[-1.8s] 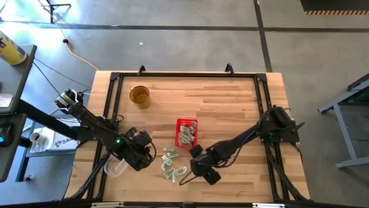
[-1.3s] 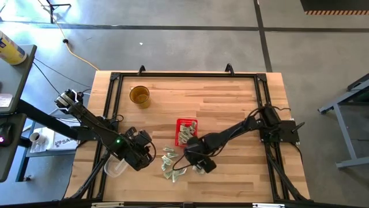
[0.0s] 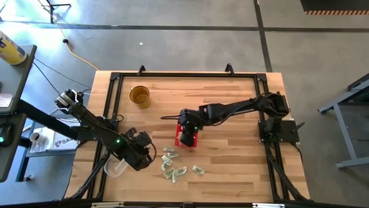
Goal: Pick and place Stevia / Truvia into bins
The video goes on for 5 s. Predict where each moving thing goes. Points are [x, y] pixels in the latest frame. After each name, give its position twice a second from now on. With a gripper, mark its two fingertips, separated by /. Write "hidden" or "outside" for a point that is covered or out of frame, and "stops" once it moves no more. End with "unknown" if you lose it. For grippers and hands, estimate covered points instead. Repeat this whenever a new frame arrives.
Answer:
green sweetener packet: [168, 150] hidden hidden hidden [186, 139] stops
robot's left gripper: [147, 144]/[150, 149] [159, 140]/[158, 149] [168, 144]/[165, 153] [167, 144]/[166, 145] [183, 131]/[183, 132] [171, 132]/[171, 142] [150, 140]/[151, 146] [139, 145]/[141, 151] [148, 151]/[150, 156] [167, 147]/[168, 154] [173, 150]/[174, 157]
robot's right gripper: [182, 137]/[184, 132] [212, 145]/[212, 133] [221, 146]/[224, 135] [217, 143]/[222, 133] [218, 142]/[223, 132] [217, 153]/[219, 142] [214, 143]/[217, 133] [211, 137]/[211, 136] [192, 130]/[192, 128] [201, 137]/[203, 126] [206, 141]/[208, 130]

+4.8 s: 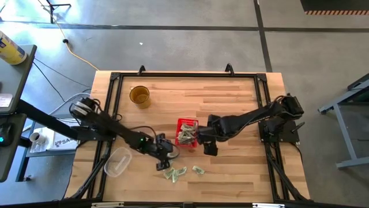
green sweetener packet: [172, 155] hidden [187, 139] [186, 139] [186, 139] [186, 139] hidden [186, 139] [186, 139] [186, 139] hidden
green sweetener packet: hidden hidden [167, 160] [167, 160] [167, 160] [167, 160] [167, 160] [167, 160] [172, 156] [182, 147] [186, 138]
green sweetener packet: [198, 170] [198, 170] [198, 170] [198, 170] hidden hidden hidden [187, 134] stops
robot's left gripper: [171, 150]/[171, 160] [170, 152]/[170, 153] [181, 132]/[181, 134] [167, 138]/[169, 149] [149, 152]/[150, 158] [149, 151]/[149, 158] [161, 150]/[162, 156] [164, 156]/[163, 162] [168, 152]/[167, 154] [181, 141]/[181, 141] [178, 130]/[178, 135]
robot's right gripper: [206, 142]/[208, 130] [207, 141]/[209, 129] [209, 143]/[210, 132] [205, 168]/[204, 155] [194, 176]/[197, 164] [199, 170]/[199, 169] [187, 145]/[188, 143] [198, 144]/[199, 130] [207, 153]/[210, 138] [217, 150]/[223, 138] [213, 153]/[217, 140]

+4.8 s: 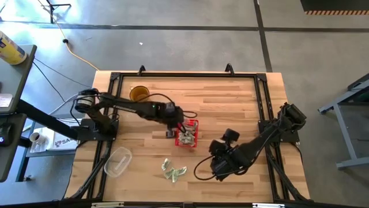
green sweetener packet: [165, 165] [165, 165] [165, 165] [165, 165] [165, 165] [165, 165] hidden hidden hidden [188, 136] [188, 137]
green sweetener packet: [181, 171] [181, 171] hidden hidden hidden hidden hidden [187, 131] stops
robot's left gripper: [179, 122]/[179, 125] [165, 144]/[165, 151] [152, 157]/[152, 164] [151, 157]/[151, 164] [161, 149]/[162, 156] [162, 154]/[165, 160] [162, 157]/[168, 165] [165, 157]/[166, 159] [170, 138]/[170, 138] [184, 128]/[184, 132] [169, 144]/[168, 152]
robot's right gripper: [215, 150]/[220, 138] [199, 163]/[201, 149] [184, 180]/[181, 167] [185, 172]/[185, 165] [189, 146]/[189, 145] [191, 133]/[192, 124] [199, 137]/[200, 122] [212, 130]/[218, 119] [218, 144]/[227, 135] [217, 155]/[223, 144] [203, 174]/[201, 160]

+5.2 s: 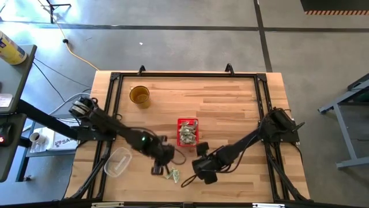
green sweetener packet: [169, 173] hidden hidden hidden hidden [189, 138] stops
robot's left gripper: [168, 155]/[167, 162] [170, 171]/[173, 177] [169, 169]/[173, 177] [167, 169]/[168, 171] [175, 146]/[175, 146] [184, 128]/[184, 133] [164, 154]/[166, 162] [153, 165]/[157, 172] [153, 164]/[157, 170] [152, 161]/[156, 167] [152, 160]/[156, 166]
robot's right gripper: [200, 171]/[197, 158] [201, 169]/[200, 157] [201, 168]/[200, 155] [201, 167]/[201, 154] [206, 167]/[209, 155] [202, 177]/[205, 164] [192, 187]/[185, 175] [185, 185]/[177, 174] [186, 183]/[181, 173] [193, 175]/[187, 165] [195, 165]/[188, 156]

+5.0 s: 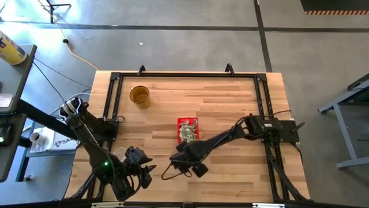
robot's left gripper: [152, 160]/[156, 166] [152, 160]/[156, 166] [151, 159]/[155, 166] [151, 159]/[155, 166] [151, 159]/[155, 166] [152, 159]/[156, 165] [151, 163]/[155, 169] [156, 159]/[161, 164] [175, 134]/[178, 140] [162, 117]/[162, 125] [147, 101]/[147, 107]
robot's right gripper: [195, 165]/[188, 156] [194, 161]/[189, 151] [192, 163]/[186, 156] [191, 160]/[190, 158] [190, 159]/[190, 159] [188, 131]/[188, 129] [185, 136]/[187, 127] [199, 147]/[199, 138] [237, 122]/[234, 114] [244, 113]/[242, 106] [239, 106]/[241, 101]

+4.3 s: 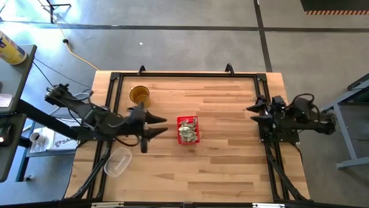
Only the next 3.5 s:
robot's left gripper: [168, 120]/[169, 128] [154, 108]/[153, 114] [138, 106]/[137, 111] [143, 110]/[144, 114] stops
robot's right gripper: [249, 118]/[245, 110] [240, 106]/[241, 100] [240, 105]/[240, 99] [235, 109]/[235, 102] stops

